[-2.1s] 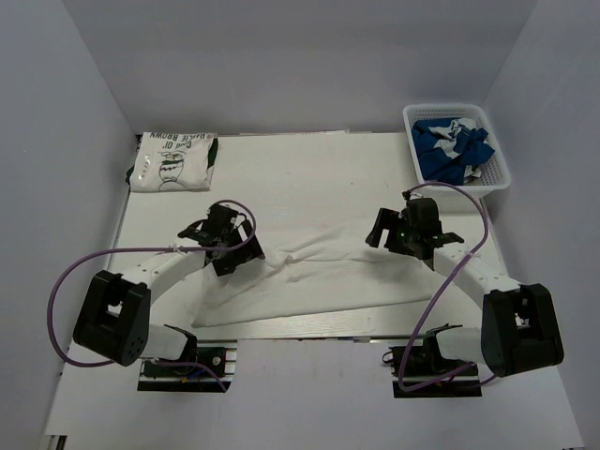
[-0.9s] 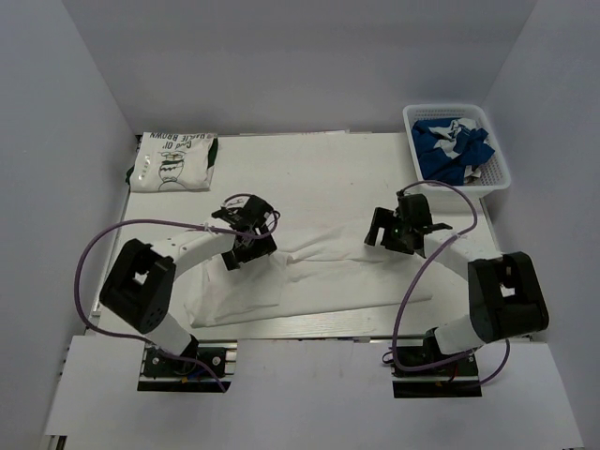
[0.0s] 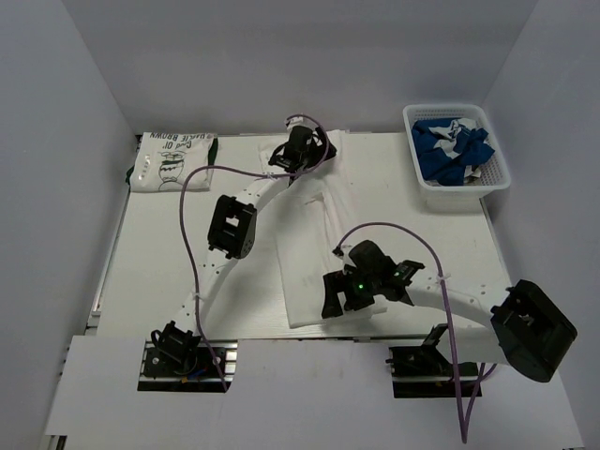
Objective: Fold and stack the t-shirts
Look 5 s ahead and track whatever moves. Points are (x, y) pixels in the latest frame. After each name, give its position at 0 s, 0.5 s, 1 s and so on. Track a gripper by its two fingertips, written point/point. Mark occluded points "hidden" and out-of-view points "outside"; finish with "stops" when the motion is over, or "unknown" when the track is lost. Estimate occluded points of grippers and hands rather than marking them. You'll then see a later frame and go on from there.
white t-shirt with red Coca-Cola print: (321, 233) (325, 231) (322, 229) (322, 229) (322, 229) (322, 229) (322, 216) (322, 198) (322, 194) stops
robot's left gripper: (313, 159)/(335, 149) (327, 155)/(347, 149) (293, 146)/(322, 143) (271, 297)/(297, 293) (283, 323)/(300, 320) (291, 321)/(291, 321) (300, 282)/(300, 282) (290, 222)/(290, 222) (291, 208)/(291, 208) (266, 199)/(294, 191) (266, 241)/(293, 234)
robot's right gripper: (323, 316)/(344, 308) (322, 303)/(346, 291) (350, 289)/(379, 290) (362, 307)/(391, 309) (360, 312)/(387, 316) (371, 315)/(371, 315) (366, 277)/(366, 277) (359, 214)/(359, 214) (355, 199)/(355, 199) (332, 190)/(358, 193) (356, 237)/(382, 241)

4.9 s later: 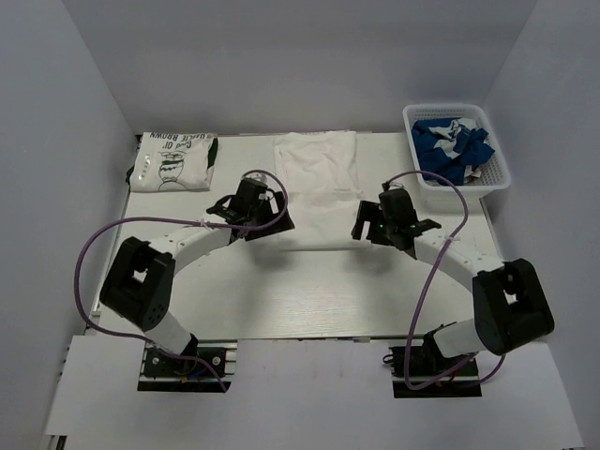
white t-shirt with red Coca-Cola print: (321, 192) (321, 192) (321, 190) (319, 209) (318, 215) (321, 209) (318, 203) (315, 197) stops
robot's left gripper: (265, 233)/(293, 225) (277, 250)/(290, 247) (287, 244)/(287, 244) (286, 262)/(286, 262) (284, 242)/(284, 242) (279, 194)/(279, 194) (273, 172)/(273, 172) (268, 169)/(280, 164) (256, 184)/(282, 176) (267, 201)/(285, 196) (280, 196)/(281, 196)
robot's right gripper: (353, 232)/(380, 237) (362, 244)/(375, 245) (365, 240)/(365, 240) (369, 254)/(369, 254) (377, 236)/(377, 236) (374, 195)/(374, 195) (365, 170)/(365, 170) (345, 160)/(360, 164) (345, 160)/(369, 166) (360, 179)/(386, 184) (383, 186)/(411, 193)

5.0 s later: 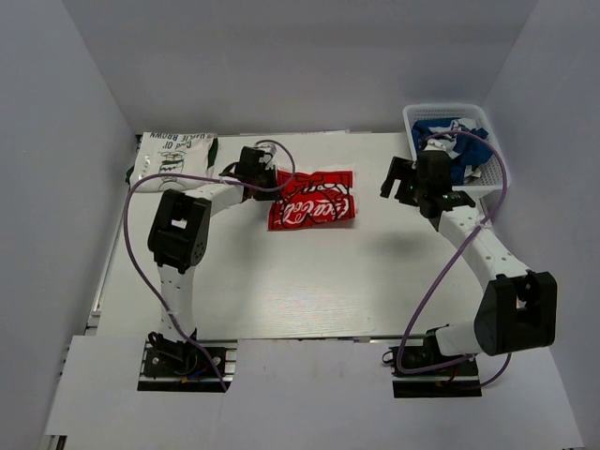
white t-shirt with red Coca-Cola print: (313, 199) (262, 175) (211, 154) (201, 148) (194, 144) (190, 158) (185, 150) (175, 131) (169, 130) (172, 134) (175, 124)
robot's left gripper: (278, 195)/(279, 195) (236, 155)/(238, 156) (183, 123)/(186, 124) (184, 120)/(186, 121) (166, 118)/(169, 119) (155, 145)/(157, 146) (145, 147)/(148, 147) (141, 118)/(144, 118) (140, 113)/(142, 113) (151, 109)/(154, 109) (151, 102)/(153, 102)
robot's right gripper: (384, 187)/(412, 193) (389, 188)/(418, 194) (392, 192)/(421, 198) (392, 193)/(421, 198) (389, 194)/(418, 199) (387, 198)/(416, 203) (388, 199)/(417, 204) (387, 200)/(416, 205) (386, 199)/(415, 204) (385, 199)/(413, 204) (381, 200)/(409, 205)

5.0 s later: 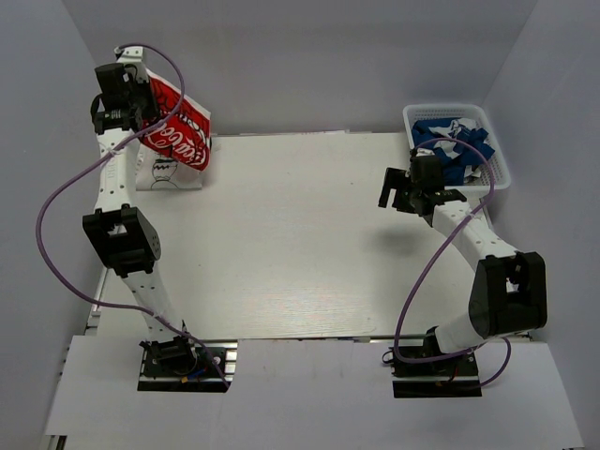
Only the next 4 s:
white t-shirt with red Coca-Cola print: (175, 123) (173, 156) (173, 156) (172, 157) (164, 157) stops
robot's left gripper: (151, 102)/(153, 102) (148, 140)/(150, 140) (118, 138)/(147, 134) (122, 133)/(152, 128) (143, 157)/(169, 151) (145, 148)/(171, 140) (168, 138)/(195, 133) (194, 173)/(216, 166) (207, 139)/(232, 135)
robot's right gripper: (381, 200)/(409, 205) (377, 205)/(405, 210) (374, 200)/(401, 204) (374, 200)/(401, 205) (372, 203)/(399, 208) (373, 199)/(400, 204) (375, 211)/(402, 215) (375, 212)/(402, 217) (383, 204)/(410, 210)

